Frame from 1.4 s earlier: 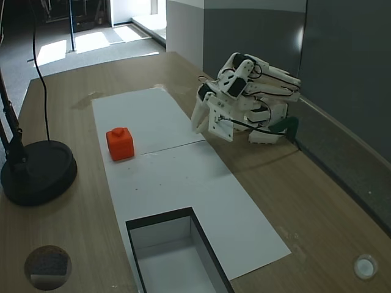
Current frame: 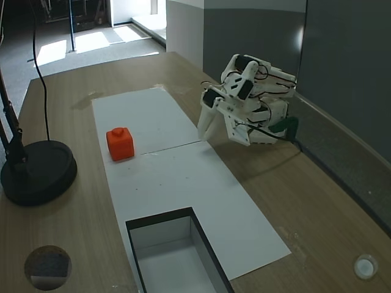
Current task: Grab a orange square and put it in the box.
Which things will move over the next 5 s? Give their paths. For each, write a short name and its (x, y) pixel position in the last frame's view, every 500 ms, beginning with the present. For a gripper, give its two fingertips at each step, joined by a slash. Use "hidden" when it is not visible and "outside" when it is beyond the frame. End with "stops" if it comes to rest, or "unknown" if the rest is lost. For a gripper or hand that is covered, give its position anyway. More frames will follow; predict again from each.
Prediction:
orange cube: (120, 145) (120, 145) (120, 145) (120, 145) (121, 144) (121, 143) (129, 146) (164, 168) (199, 189) (188, 206) (179, 209)
white robot gripper: (200, 138)/(203, 140) (184, 128)/(195, 135) (162, 96)/(185, 116) (124, 120)/(158, 123) (113, 135)/(147, 132) (111, 143)/(141, 139) (117, 155)/(143, 149) (160, 176)/(180, 166) (203, 198)/(216, 183) (190, 216)/(204, 199) (179, 219)/(195, 203)

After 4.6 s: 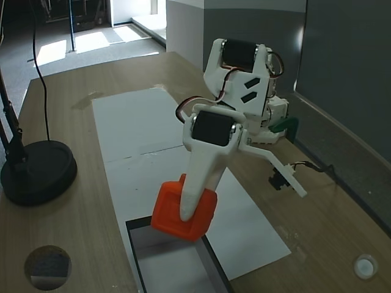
orange cube: (184, 209) (178, 209) (177, 241) (176, 254) (176, 254) (176, 254) (176, 254) (176, 254) (176, 254) (176, 254) hidden
white robot gripper: (185, 220)/(199, 203) (177, 219)/(194, 203) (164, 188)/(174, 183) (139, 89)/(143, 92) outside (223, 20)/(223, 24) (234, 16)/(234, 20) (238, 14)/(237, 18) (211, 25)/(211, 29) (180, 71)/(181, 75) (175, 104)/(178, 107)

